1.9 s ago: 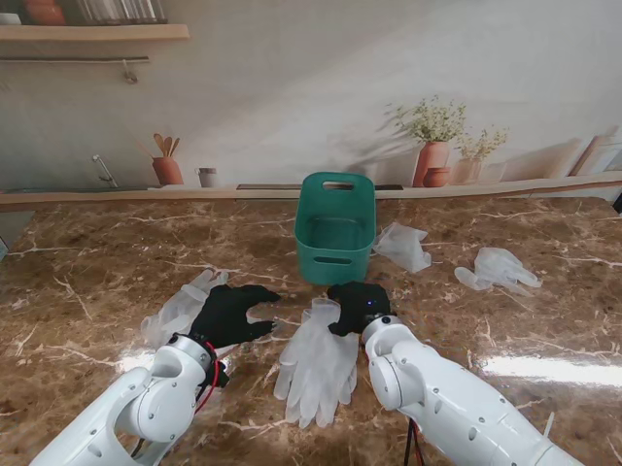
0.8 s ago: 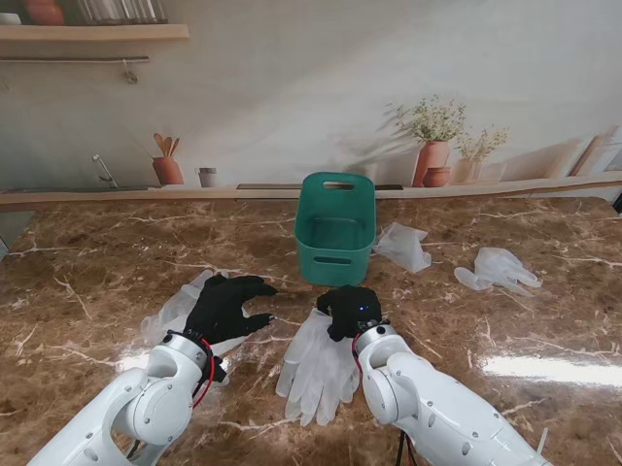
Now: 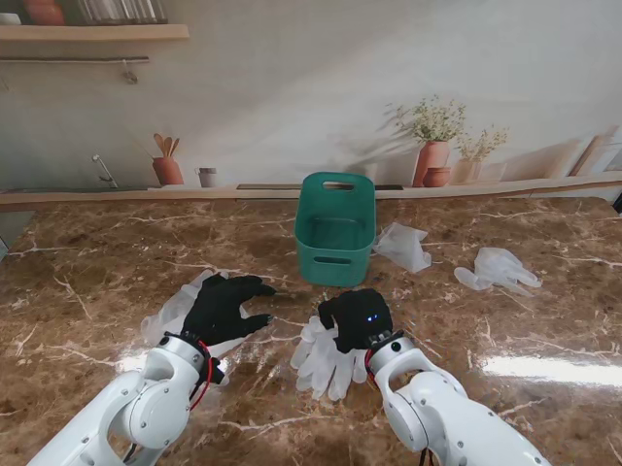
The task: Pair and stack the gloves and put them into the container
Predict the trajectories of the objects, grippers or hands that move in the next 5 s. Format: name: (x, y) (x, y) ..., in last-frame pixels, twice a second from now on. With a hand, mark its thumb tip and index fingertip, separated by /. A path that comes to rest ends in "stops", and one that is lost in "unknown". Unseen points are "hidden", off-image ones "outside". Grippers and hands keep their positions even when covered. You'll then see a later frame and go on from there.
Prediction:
stacked pair of translucent gloves: (331, 354) (325, 364) (326, 365) (326, 365) (328, 366) (332, 368) (348, 348) (347, 357) (343, 351) (352, 345) (338, 248)
left black-gloved robot hand: (270, 317)/(275, 291) (269, 318)/(272, 291) (263, 317)/(266, 288) (257, 315)/(259, 287) (257, 315)/(260, 287) (259, 315)/(262, 287) (260, 314)/(264, 287) (264, 314)/(268, 287) (263, 314)/(268, 287) (266, 316)/(270, 290) (268, 317)/(272, 291)
right black-gloved robot hand: (337, 344)/(325, 323) (313, 384)/(311, 356) (317, 356)/(301, 336) (316, 350)/(283, 331) (321, 356)/(286, 335) (328, 352)/(309, 344) (352, 328)/(340, 314) (362, 366)/(353, 352) (355, 364)/(345, 355) (365, 354)/(354, 345) (355, 257)/(342, 248)

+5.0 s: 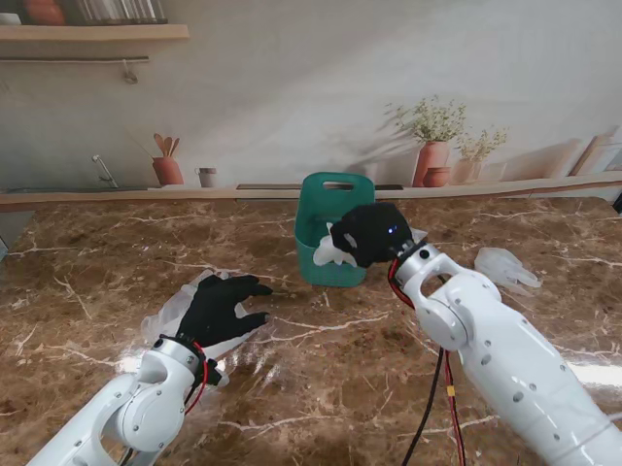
stacked pair of translucent gloves: (338, 248) (330, 213) (326, 218) (330, 226) (331, 242) stops
translucent disposable glove: (402, 247) (402, 247) (402, 247) (402, 247) (402, 247) (402, 247) (402, 247) (403, 248) (406, 250) (417, 237) (427, 240)
left black-gloved robot hand: (268, 317)/(272, 291) (269, 321)/(272, 295) (266, 320)/(269, 294) (264, 319)/(268, 294) (264, 318)/(268, 295) (264, 316)/(268, 293) (262, 317)/(266, 294) (262, 318)/(265, 295) (261, 318)/(264, 296) (267, 316)/(270, 294) (282, 314)/(282, 293)
right black-gloved robot hand: (355, 257)/(342, 248) (343, 215)/(331, 209) (334, 226)/(322, 214) (336, 232)/(324, 209) (347, 227)/(335, 198) (391, 226)/(389, 198) (412, 237)/(414, 205) (408, 245)/(413, 219) (414, 251)/(412, 236) (427, 242)/(427, 224) (437, 247)/(441, 228)

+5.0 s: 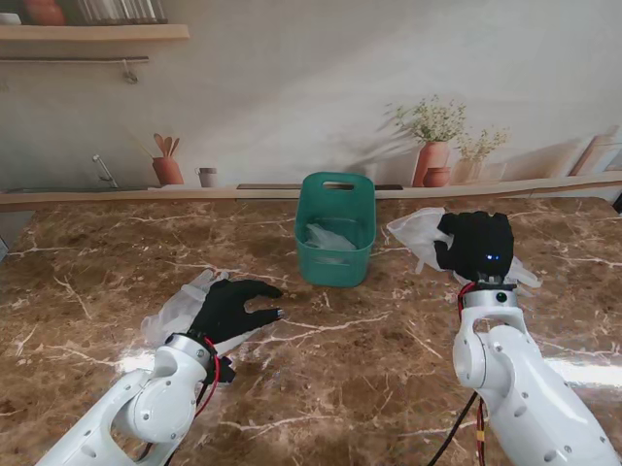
translucent disposable glove: (427, 240) (378, 268) (347, 285) (338, 296) (316, 320) (314, 349) (310, 354) (317, 357) (316, 406) (317, 407) (320, 381)
left black-gloved robot hand: (282, 314)/(282, 293) (310, 315)/(309, 290) (324, 317)/(313, 285) (318, 303)/(309, 281) (311, 302)/(304, 284) (309, 328)/(306, 305) (301, 331)/(299, 309) (294, 341)/(292, 319) (289, 378)/(291, 354) (295, 363)/(294, 343) (305, 329)/(305, 312)
right black-gloved robot hand: (437, 247)/(441, 228) (397, 282)/(398, 263) (369, 301)/(368, 283) (357, 310)/(356, 291) (344, 340)/(348, 308) (342, 337)/(343, 281) (341, 325)/(340, 301) (340, 337)/(341, 322) (331, 380)/(333, 364) (332, 360)/(334, 348) (342, 325)/(343, 314)

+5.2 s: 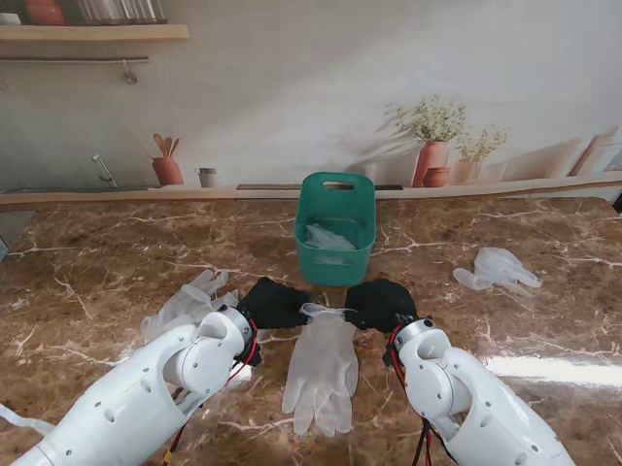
translucent disposable glove: (498, 271) (498, 271) (498, 271) (498, 271) (498, 271) (498, 271) (498, 271) (497, 271) (492, 272) (483, 271) (478, 260)
left black-gloved robot hand: (308, 318)/(309, 302) (308, 317)/(310, 302) (307, 314)/(307, 293) (305, 311)/(304, 283) (302, 309)/(303, 279) (298, 308)/(301, 279) (295, 307)/(298, 278) (293, 305)/(296, 278) (293, 304)/(295, 280) stops
right black-gloved robot hand: (346, 316)/(347, 305) (349, 313)/(353, 294) (403, 292)/(412, 272) (459, 271)/(473, 250) (481, 252)/(495, 230) (485, 247)/(496, 220) (500, 248)/(510, 219) (498, 256)/(510, 230) (494, 269)/(504, 245) (489, 270)/(491, 251) (485, 259)/(485, 238)

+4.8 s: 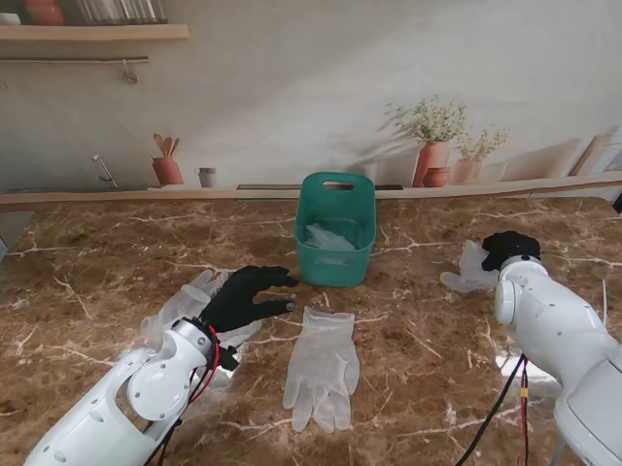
translucent disposable glove: (478, 269) (475, 249) (454, 253) (396, 276) (354, 295) (337, 309) (329, 318) (321, 322) (318, 327) (318, 330) (325, 330)
left black-gloved robot hand: (294, 306)/(298, 282) (295, 307)/(301, 283) (300, 307)/(304, 283) (311, 309)/(315, 281) (324, 323)/(330, 290) (325, 310)/(320, 292) (320, 306)/(319, 290) (322, 308)/(322, 292) (322, 313)/(322, 298) (318, 318)/(321, 303) (318, 325)/(321, 310)
right black-gloved robot hand: (484, 266)/(484, 246) (484, 250)/(484, 228) (465, 253)/(466, 230) (410, 274)/(410, 251) (367, 294)/(363, 271) (347, 314)/(343, 287) (344, 331)/(342, 295) (363, 329)/(361, 295) (353, 334)/(346, 285) (348, 315)/(343, 299) (350, 295)/(347, 285)

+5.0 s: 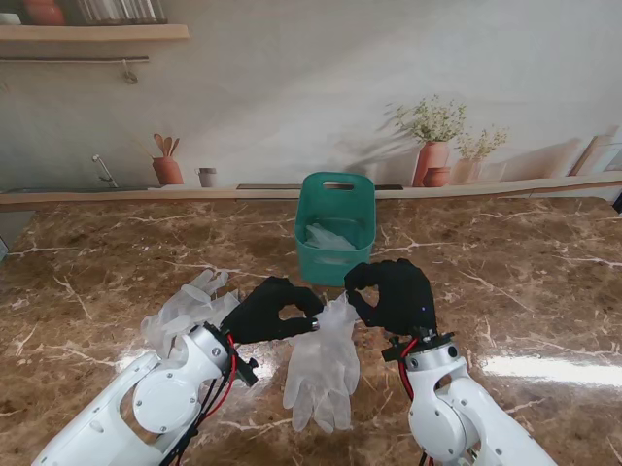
translucent disposable glove: (325, 330) (325, 331) (323, 338) (319, 342) (317, 344) (316, 344) (326, 333) (329, 323) (326, 331) (321, 321) (318, 320)
left black-gloved robot hand: (318, 325)/(321, 310) (318, 321)/(321, 306) (315, 316)/(317, 302) (315, 315)/(315, 301) (315, 316)/(316, 302) (315, 319)/(316, 305) (309, 319)/(313, 304) (297, 311)/(307, 283) (306, 319)/(305, 292) (305, 313)/(296, 291) (305, 310)/(296, 289)
right black-gloved robot hand: (350, 295)/(347, 285) (349, 299)/(342, 290) (355, 326)/(334, 296) (350, 347)/(334, 288) (338, 349)/(324, 285) (340, 329)/(324, 303) (356, 318)/(333, 295) (356, 312)/(328, 291) (346, 317)/(317, 297) (351, 321)/(338, 274) (356, 331)/(347, 303)

